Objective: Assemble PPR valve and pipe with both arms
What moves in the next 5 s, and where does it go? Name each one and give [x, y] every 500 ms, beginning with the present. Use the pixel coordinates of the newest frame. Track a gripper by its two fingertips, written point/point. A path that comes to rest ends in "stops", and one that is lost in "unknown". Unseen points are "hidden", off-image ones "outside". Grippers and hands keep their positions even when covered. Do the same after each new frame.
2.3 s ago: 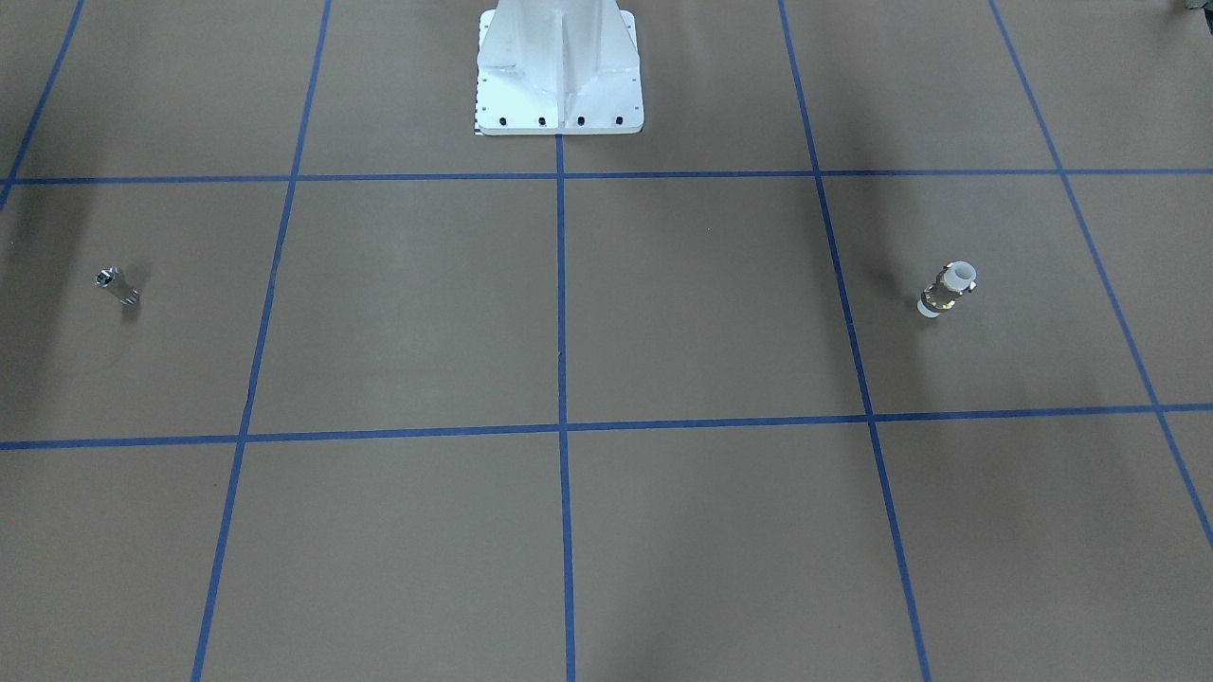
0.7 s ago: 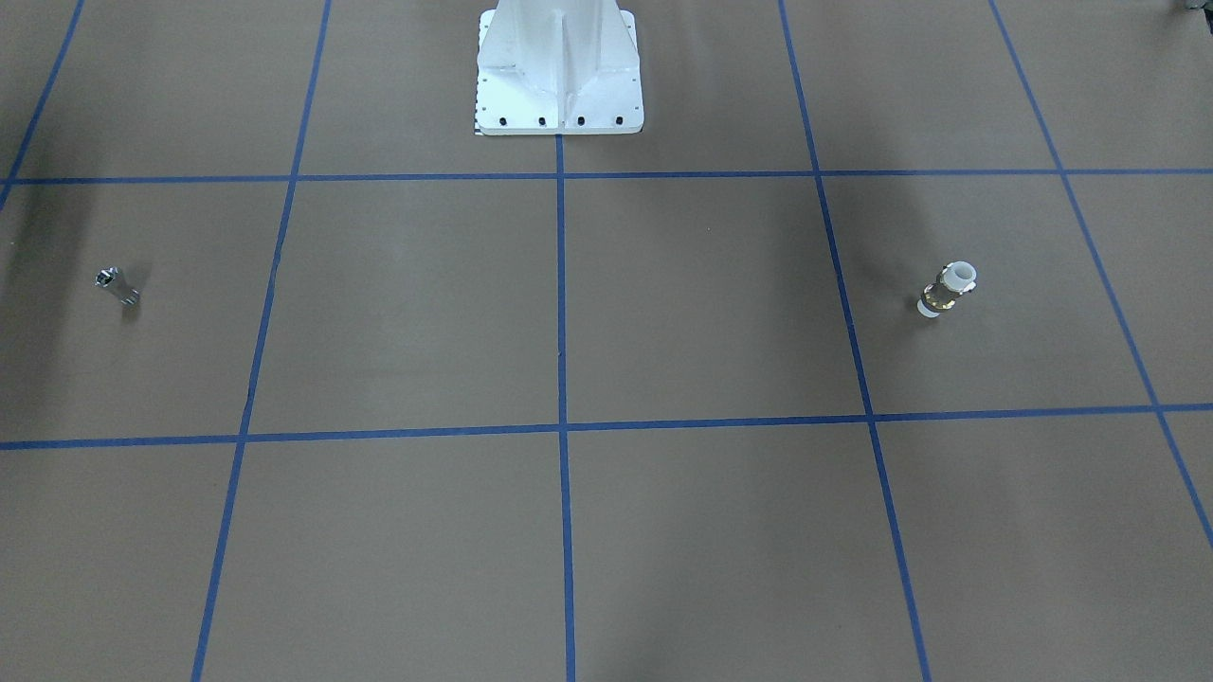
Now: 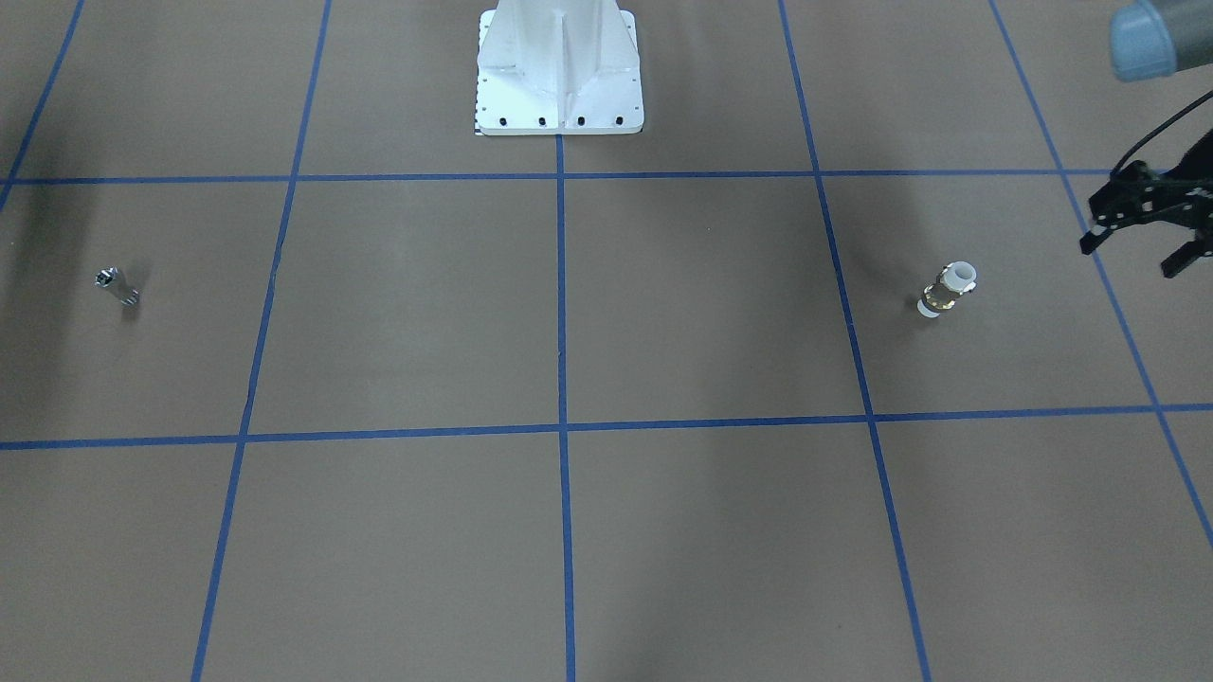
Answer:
white and brass PPR valve: [946, 290] [946, 290] [946, 290] [946, 290] [946, 290] [946, 290] [946, 290] [926, 288] [833, 281] [740, 274] hidden
robot's left gripper: [1164, 273]/[1087, 250] [1033, 280]/[965, 263] [1001, 278]/[936, 264] [992, 288]/[928, 276] [985, 299]/[926, 287] [985, 297]/[925, 286] [976, 293]/[926, 283] [961, 289]/[930, 283] [929, 272]/[897, 267] [779, 262]/[748, 260] [662, 276]/[631, 278]

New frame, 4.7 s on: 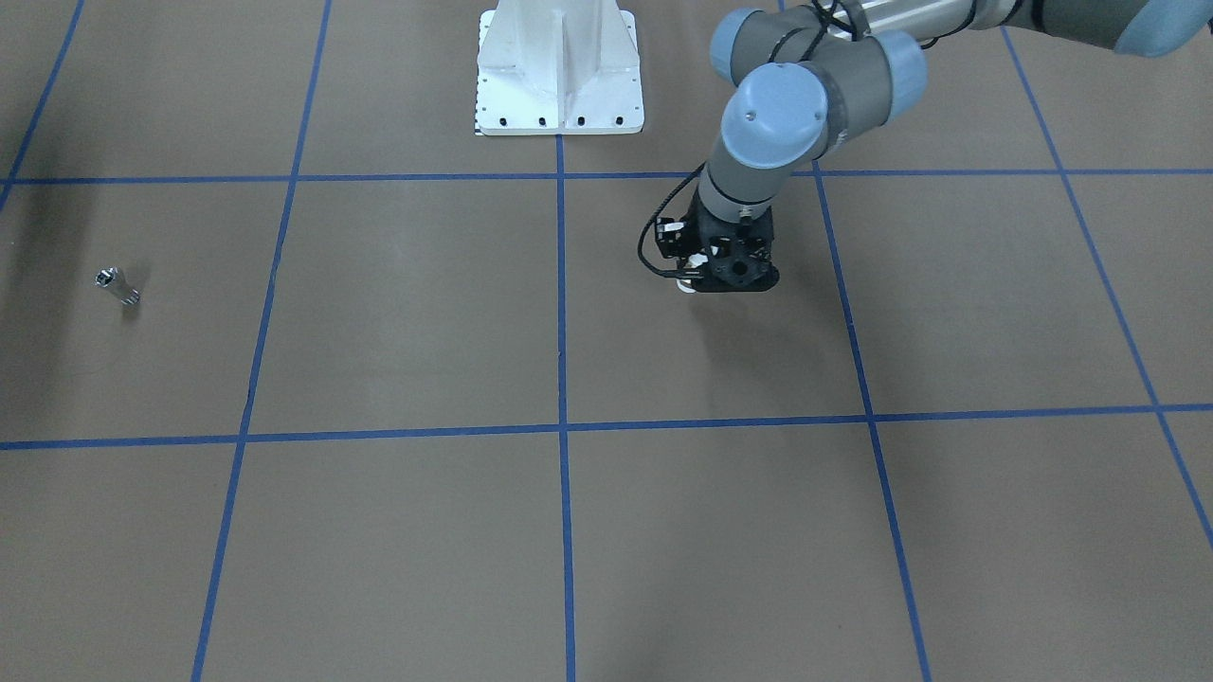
white and brass PPR valve: [694, 271] hidden hidden hidden hidden [563, 305] stops
robot's left gripper: [711, 264]/[680, 265] [615, 287]/[583, 290] [579, 293]/[547, 296] [575, 297]/[543, 300] [576, 298]/[545, 300] [592, 302]/[539, 307] [613, 270]/[544, 270] [708, 224]/[640, 212] [792, 222]/[725, 205] stops
robot's right gripper: outside outside outside outside outside outside outside outside [6, 306]/outside [88, 298]/[14, 310] [120, 287]/[49, 301]

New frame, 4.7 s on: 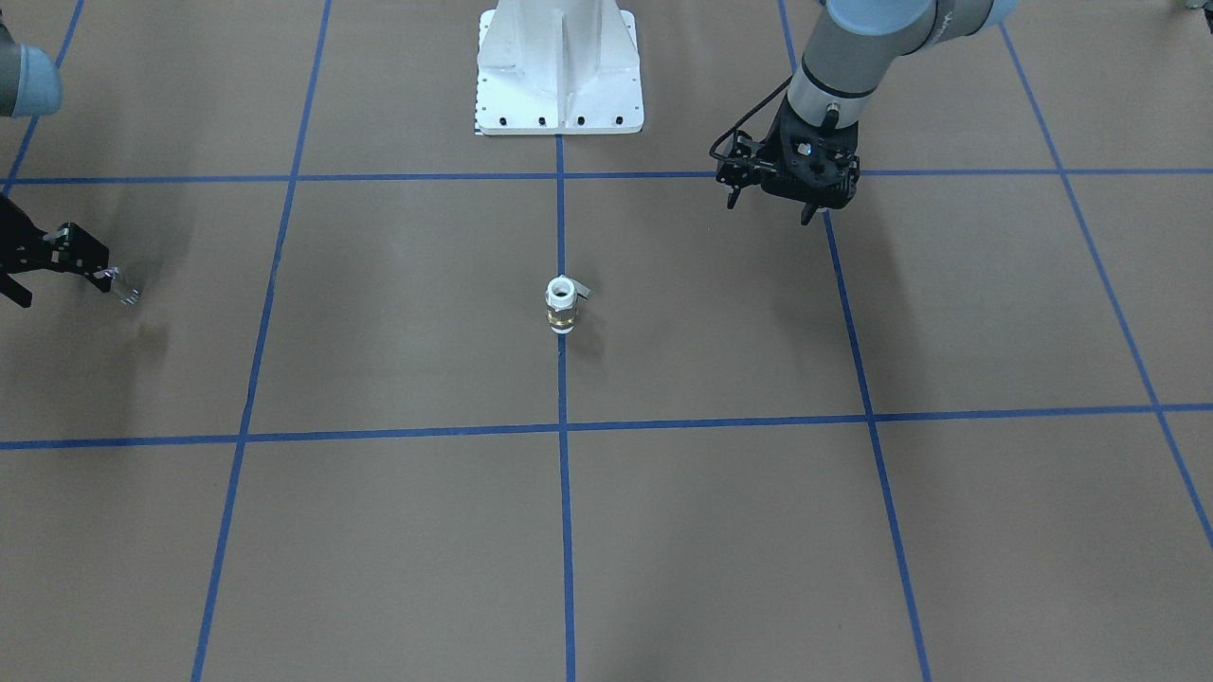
small metal pipe fitting: [118, 286] [118, 286] [118, 286] [126, 290] [156, 303] [187, 316] [309, 292] [435, 267] [509, 267] [559, 269] [560, 274]
robot's left gripper: [801, 222]/[734, 206] [801, 223]/[734, 207] [801, 223]/[735, 207] [801, 223]/[734, 208] [804, 224]/[737, 209] [869, 228]/[799, 211] [899, 230]/[827, 212] stops
robot's right gripper: [106, 290]/[33, 304] [130, 287]/[59, 301] [143, 285]/[78, 299] [128, 293]/[107, 297] [139, 294]/[119, 299] [190, 321]/[168, 325] [323, 301]/[301, 303] [452, 265]/[430, 266] [535, 259]/[513, 259] [573, 274]/[552, 272] [571, 282]/[550, 279]

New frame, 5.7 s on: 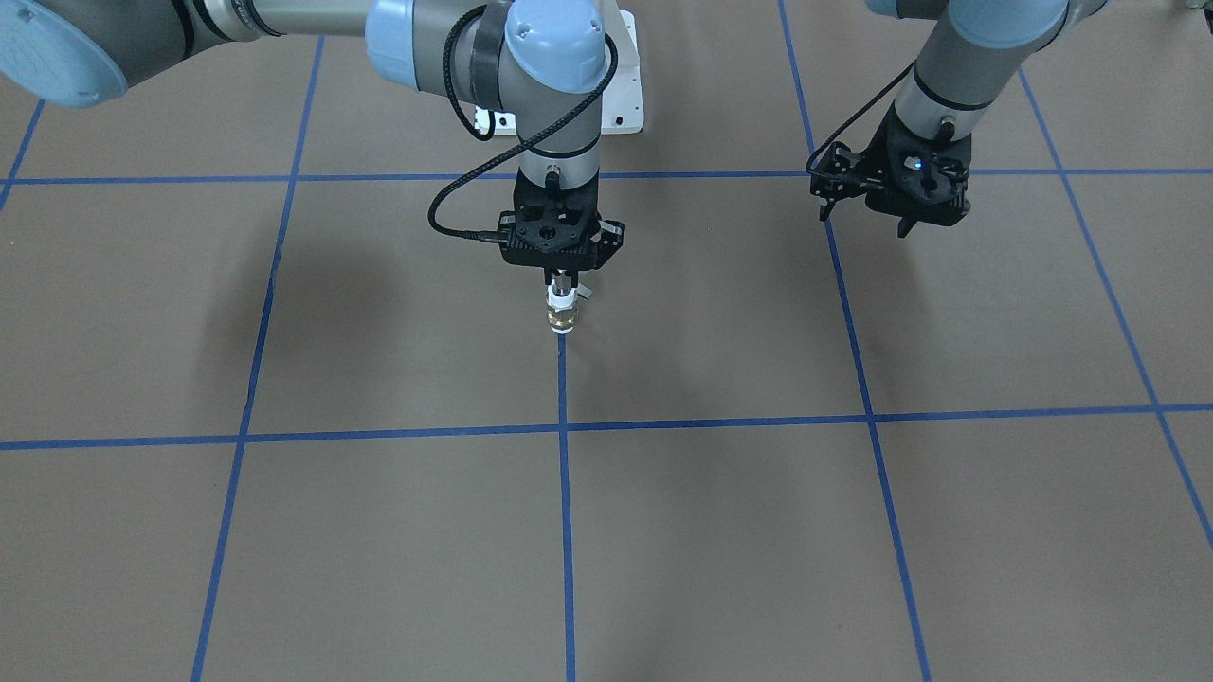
robot's left gripper: [897, 234]/[825, 218] [897, 235]/[825, 219] [897, 236]/[825, 220] [896, 237]/[825, 222] [896, 238]/[825, 222] [896, 239]/[825, 223] [896, 239]/[825, 223] [896, 238]/[825, 222] [898, 237]/[826, 221] [982, 247]/[906, 227] [1154, 251]/[1068, 228]
robot's right gripper: [572, 284]/[551, 282] [571, 286]/[550, 284] [569, 288]/[548, 286] [567, 287]/[547, 285] [567, 289]/[546, 287] [579, 291]/[532, 287] [590, 288]/[519, 282] [591, 286]/[520, 281] [572, 304]/[495, 297] [404, 348]/[319, 350] [176, 353]/[81, 366]

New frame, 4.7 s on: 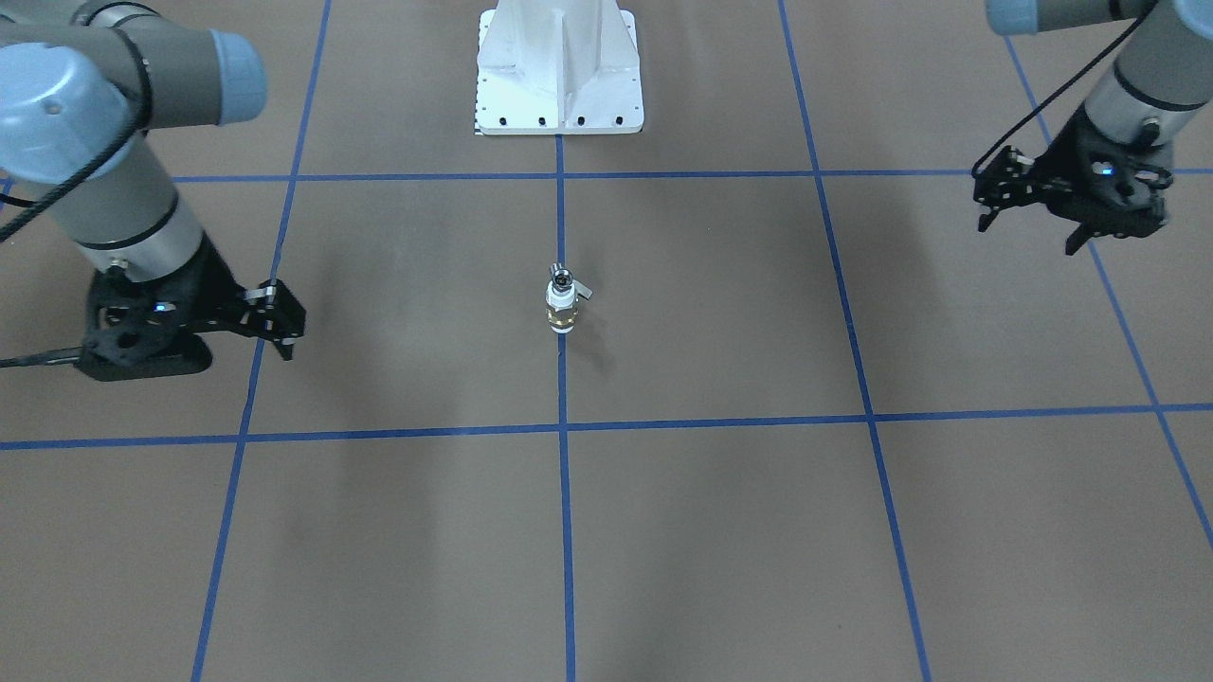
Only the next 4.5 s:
robot's left gripper: [1064, 251]/[984, 229] outside/[1133, 229] outside/[1209, 210] outside outside outside stops
robot's right gripper: [289, 354]/[199, 363] [66, 339]/outside outside outside outside outside outside outside outside outside

